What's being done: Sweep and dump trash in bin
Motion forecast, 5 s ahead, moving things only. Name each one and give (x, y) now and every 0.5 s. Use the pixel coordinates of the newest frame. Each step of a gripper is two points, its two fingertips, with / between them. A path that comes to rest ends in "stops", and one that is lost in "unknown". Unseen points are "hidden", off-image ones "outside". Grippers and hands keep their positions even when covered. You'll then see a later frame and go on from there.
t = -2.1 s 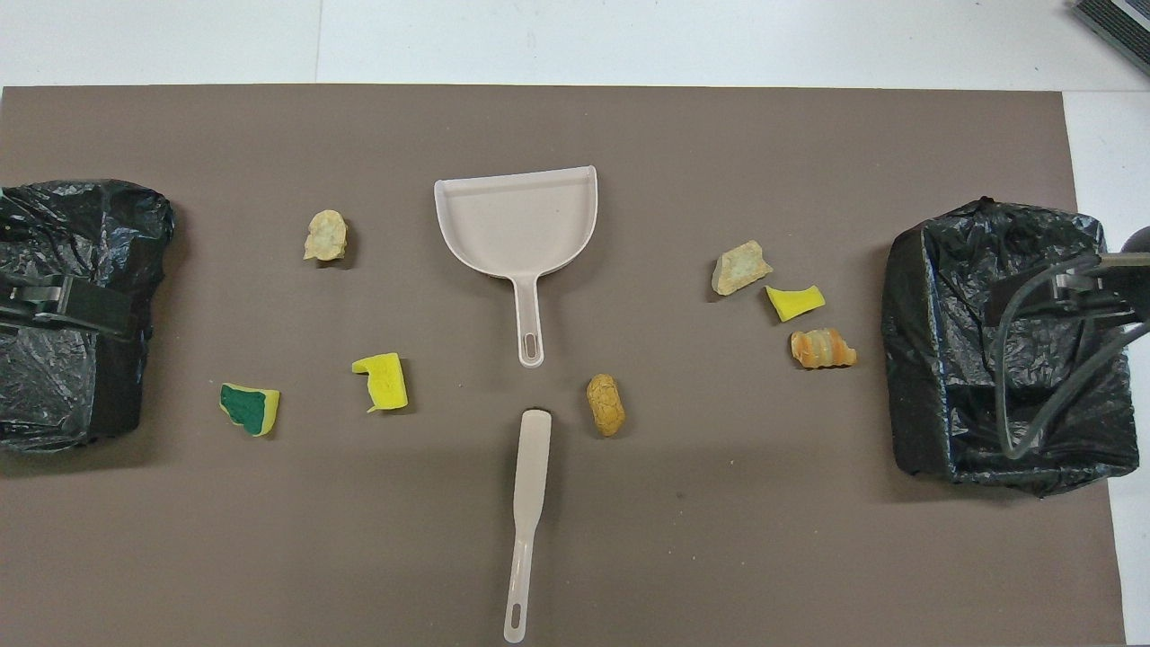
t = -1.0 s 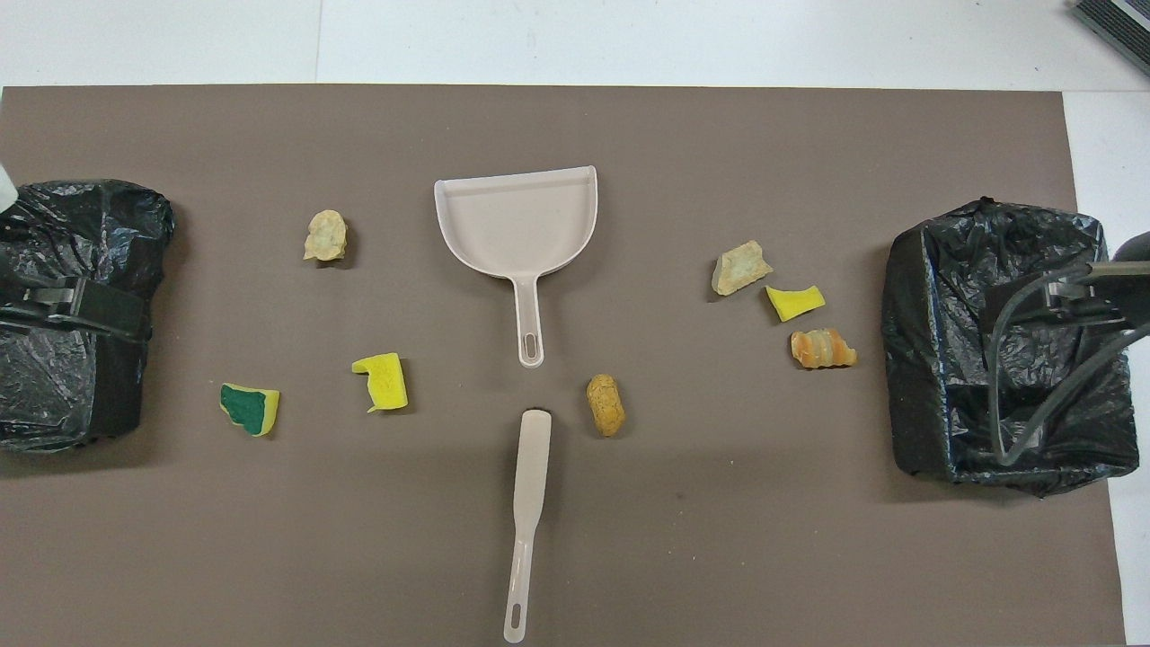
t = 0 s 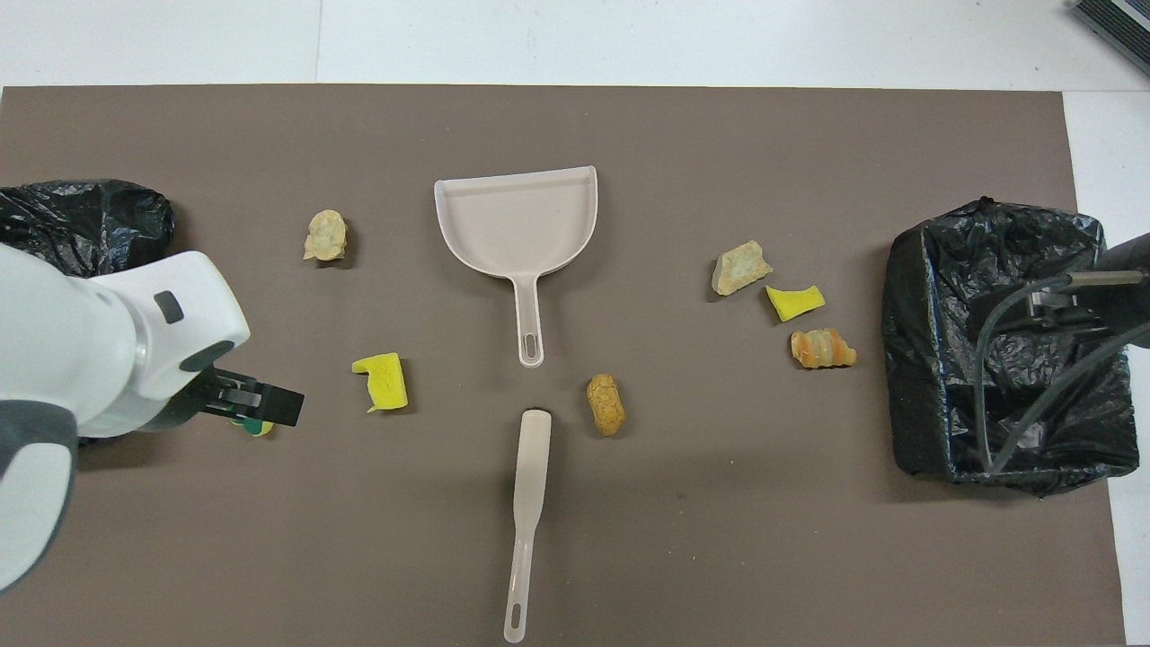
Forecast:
beige hand brush: (526, 521) (526, 521) (526, 521) (526, 521) (526, 521) (521, 522) (484, 542) (413, 527) (321, 486) (229, 465) (181, 471)
robot's left gripper: (287, 406)/(195, 387) (404, 446)/(320, 426) (478, 511)/(400, 493) (540, 574)/(468, 557) (554, 578)/(487, 565) (523, 578)/(504, 575) (489, 597)/(469, 595) (426, 577)/(405, 578) (338, 525)/(316, 530) (252, 504)/(229, 513) (214, 509)/(192, 520)
robot's right gripper: (1076, 331)/(975, 329) (1026, 333)/(928, 337) (908, 319)/(821, 327) (781, 306)/(700, 312) (690, 304)/(614, 306) (601, 313)/(532, 313) (558, 321)/(504, 325) (544, 319)/(522, 322) stops

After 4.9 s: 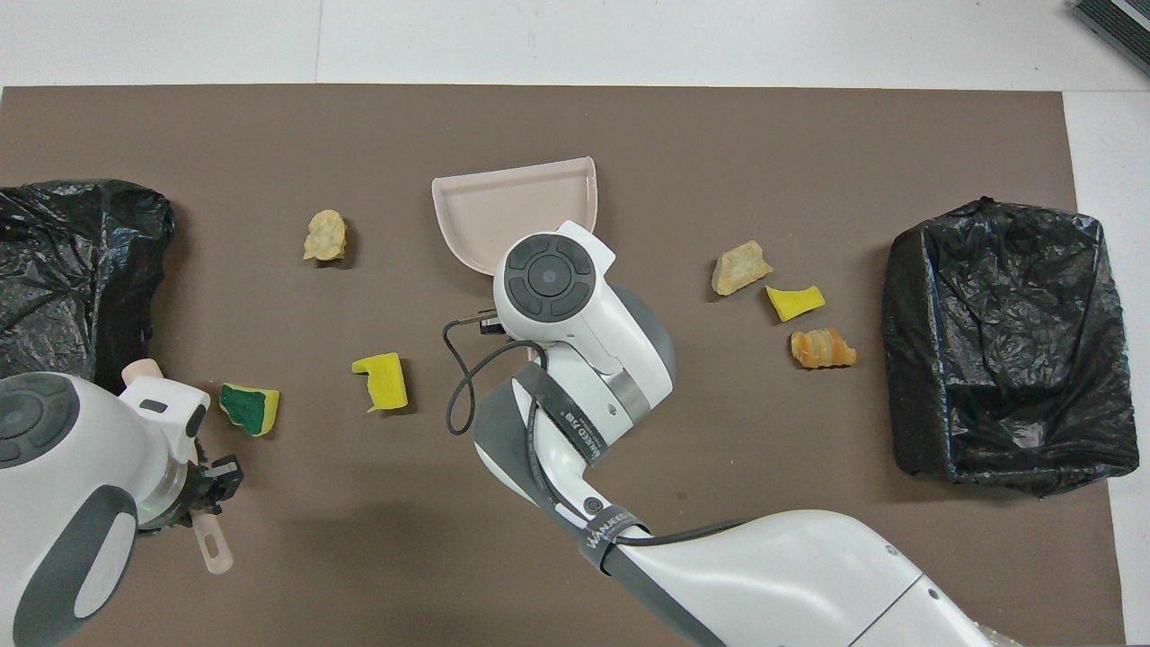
beige dustpan: (517, 248) (507, 237) (529, 280) (555, 335) (581, 369) (575, 371) (564, 372) (554, 374) (538, 375) stops
beige hand brush: (176, 465) (194, 485) (245, 483) (296, 469) (289, 424) (245, 357) (225, 289) (231, 247) (244, 240) (252, 275) (272, 326)
small croissant with pale underside: (325, 235) (325, 235) (325, 235) (325, 235) (325, 235) (325, 235) (325, 235) (325, 235) (327, 239) (337, 264) (359, 311)
green and yellow sponge piece: (250, 410) (250, 410) (278, 407) (338, 400) (347, 382) (340, 368) stops
robot's left gripper: (212, 504)/(190, 515) (226, 522)/(205, 532) (266, 526)/(245, 532) (309, 515)/(288, 517) (302, 465)/(282, 466) (238, 405)/(218, 402) (208, 335)/(190, 327) (202, 286)/(185, 275) (214, 279)/(198, 267) (216, 312)/(205, 298) (235, 366)/(223, 353)
robot's right gripper: (547, 320)/(526, 323) (561, 312)/(540, 320) (616, 338)/(600, 355) (644, 364)/(636, 387) (664, 353)/(663, 376) (657, 353)/(656, 377) (646, 346)/(648, 369) (637, 345)/(639, 369) (623, 356)/(625, 379) (630, 363)/(631, 385) (631, 363)/(632, 386)

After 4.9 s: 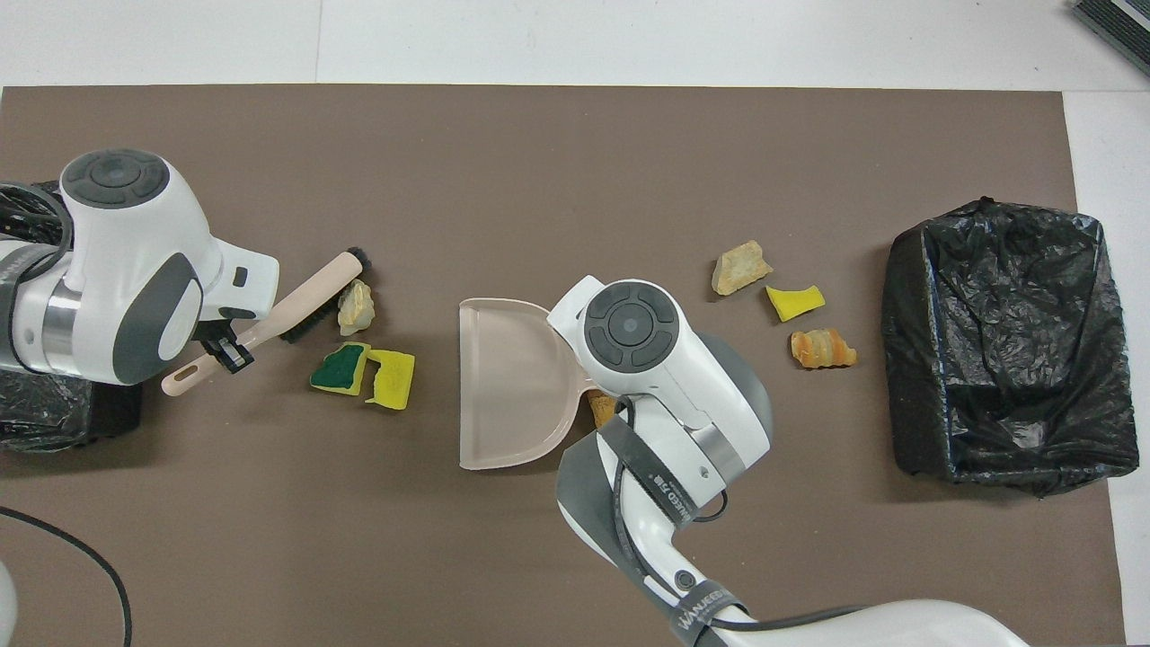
beige dustpan: (543, 383) (543, 383) (543, 383) (543, 383) (543, 383) (543, 383) (543, 383) (544, 382) (552, 375) (634, 324) (753, 292)
beige hand brush: (268, 322) (299, 359) (333, 382) (297, 375) (281, 404) (328, 431) (402, 444) (454, 458) (438, 448) (408, 481) (431, 543)
small croissant with pale underside: (356, 307) (382, 336) (412, 350) (415, 350) (415, 350) (418, 350) (436, 350) (499, 345) (515, 336) (596, 284) (710, 251)
green and yellow sponge piece: (340, 368) (350, 386) (376, 400) (374, 399) (374, 399) (383, 400) (444, 397) (495, 394) (509, 384) (585, 338) (701, 306)
large yellow sponge piece: (390, 379) (409, 393) (436, 406) (437, 406) (437, 406) (439, 406) (483, 423) (522, 427) (531, 420) (610, 378) (730, 349)
robot's left gripper: (231, 360)/(219, 347) (273, 402)/(259, 390) (315, 424)/(299, 415) (292, 419)/(272, 415) (288, 442)/(267, 445) (345, 474)/(325, 479) (420, 488)/(402, 491) (477, 503)/(458, 504) (457, 492)/(438, 495) (427, 527)/(407, 531) (448, 595)/(428, 599)
robot's right gripper: (631, 363)/(632, 386) (631, 363)/(632, 386) (631, 363)/(632, 386) (631, 363)/(632, 386) (631, 363)/(632, 386) (631, 363)/(632, 386) (631, 363)/(632, 386) (631, 363)/(632, 386) (639, 357)/(640, 380) (738, 315)/(737, 340) (875, 278)/(875, 304)

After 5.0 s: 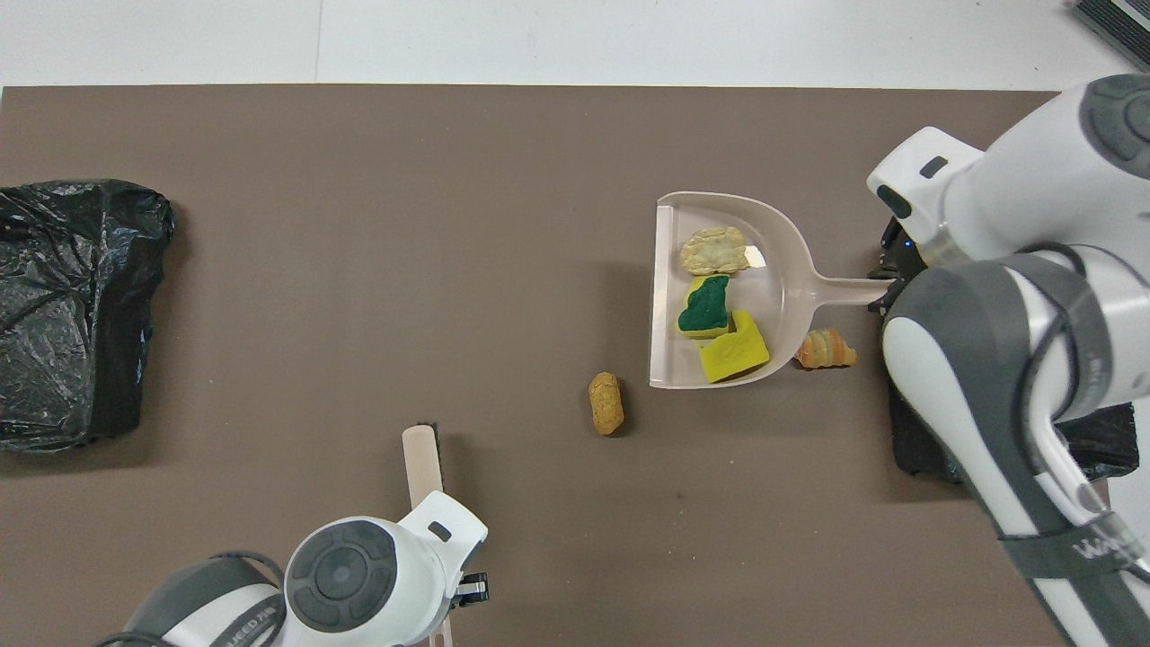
beige dustpan: (756, 291) (895, 295) (1023, 316) (1119, 332) (1141, 316) (1140, 302) (1139, 280) (1133, 273) (1061, 260) (956, 245) (834, 246)
beige hand brush: (431, 545) (468, 579) (473, 589) (470, 588) stops
small croissant with pale underside: (713, 250) (847, 254) (969, 275) (1041, 293) (983, 301) (966, 301) (961, 300) (961, 300) hidden hidden hidden
green and yellow sponge piece: (704, 306) (840, 310) (965, 328) (1062, 339) (1091, 323) (1050, 301) (1032, 295) (1031, 297) hidden (1031, 297) hidden
large yellow sponge piece: (733, 349) (871, 352) (998, 371) (1093, 381) (1116, 364) (1109, 360) (1072, 342) (1045, 356) (1040, 374) (1040, 374) hidden
robot's left gripper: (449, 596)/(429, 600) (482, 637)/(462, 638) outside (485, 641)/(459, 643) (498, 530)/(427, 537) (402, 392)/(323, 395) (246, 366)/(144, 357) (183, 348)/(71, 338) (163, 315)/(51, 300) (148, 326)/(36, 311) (148, 326)/(37, 312)
robot's right gripper: (878, 278)/(878, 304) (1023, 278)/(1025, 304) outside outside outside outside outside outside outside (1107, 317)/(1086, 341) (932, 335)/(906, 347)

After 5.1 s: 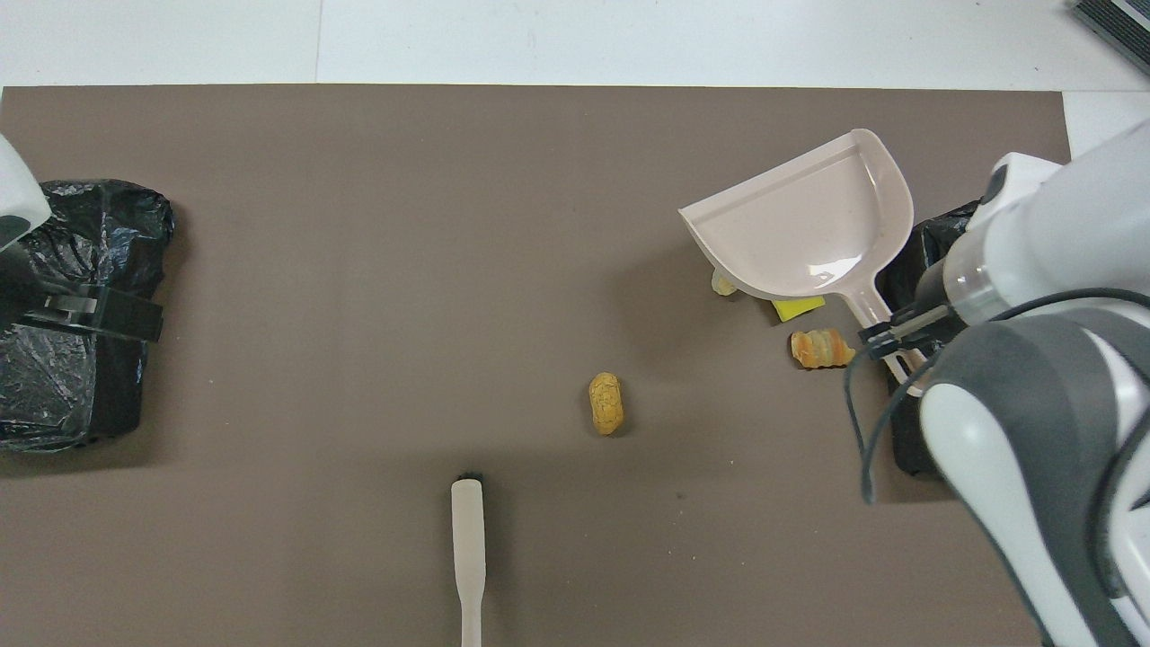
beige dustpan: (812, 246) (667, 255) (554, 267) (505, 270) stops
beige hand brush: (469, 579) (469, 579) (469, 579) (469, 579) (469, 579) (469, 579) (469, 579) (469, 579) (469, 579) (481, 577) (506, 565)
robot's left gripper: (148, 327)/(36, 312) (135, 326)/(23, 314) (131, 327)/(19, 315) (133, 329)/(21, 317) (139, 332)/(27, 319) (171, 332)/(64, 316) (330, 304)/(240, 289) (463, 317)/(386, 306) (519, 310)/(450, 307) (530, 314)/(463, 313) (526, 325)/(487, 325)
robot's right gripper: (900, 332)/(874, 343) (718, 331)/(693, 335) (582, 340)/(558, 342) (522, 337)/(497, 338) (530, 341)/(459, 345) (514, 455)/(439, 456) (516, 567)/(442, 569) (526, 620)/(454, 620) outside (491, 645)/outside (513, 622)/(493, 621)

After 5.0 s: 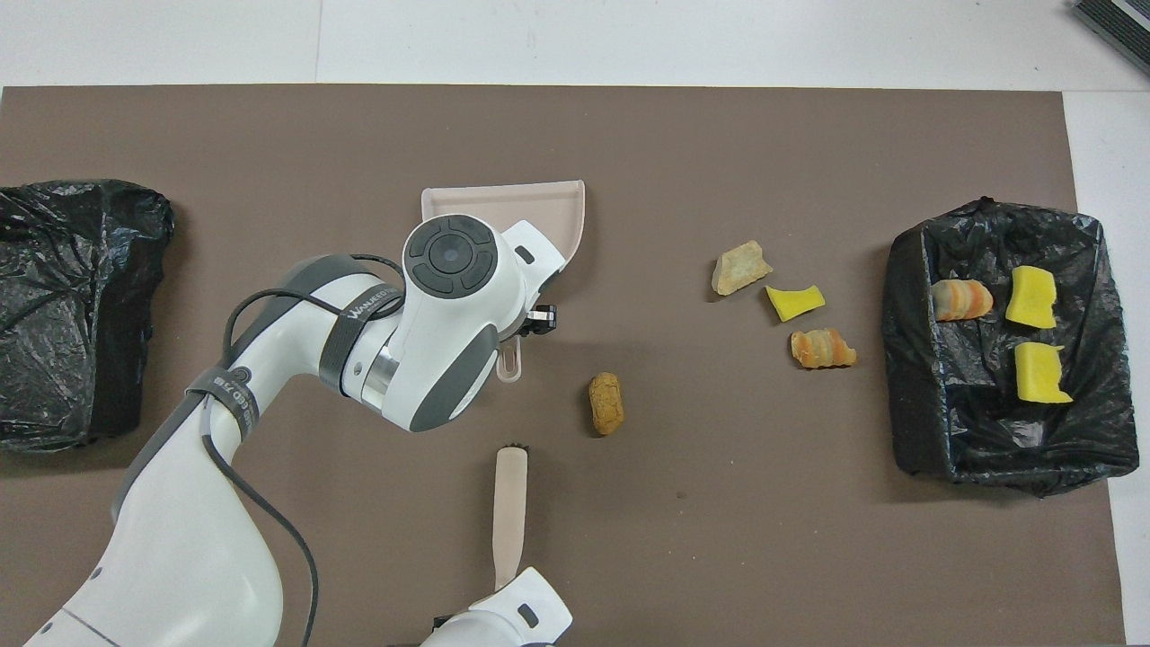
beige dustpan: (505, 270) (513, 271) (505, 284) (486, 290) (468, 304) (462, 344) (479, 401) (493, 419) stops
beige hand brush: (507, 564) (591, 516) (704, 422) (824, 357) (869, 326) (818, 329) (718, 358) (631, 399) (566, 443) (680, 399) (824, 346)
pale bread chunk: (740, 268) (740, 268) (740, 268) (740, 268) (740, 268) (723, 274) (635, 303) (547, 340) (480, 397) stops
small yellow sponge scrap: (794, 302) (794, 302) (794, 302) (794, 302) (791, 302) (757, 310) (658, 340) (572, 378) (503, 434) stops
golden brown nugget: (606, 404) (606, 404) (606, 404) (606, 404) (606, 404) (606, 404) (604, 405) (589, 419) (554, 471) stops
robot's left gripper: (525, 326)/(487, 325) (511, 336)/(489, 333) (457, 365)/(436, 354) (407, 359)/(390, 342) (384, 359)/(372, 339) (375, 391)/(366, 370) (384, 457)/(377, 435) (404, 479)/(396, 457) stops
robot's right gripper: (514, 622)/(494, 620) (587, 585)/(566, 580) (704, 483)/(683, 479) (850, 399)/(828, 401) (899, 365)/(878, 371) (847, 368)/(829, 375) (748, 399)/(732, 407) (661, 443)/(644, 452) (599, 491)/(583, 502) (727, 413)/(708, 421) (873, 368)/(851, 372)

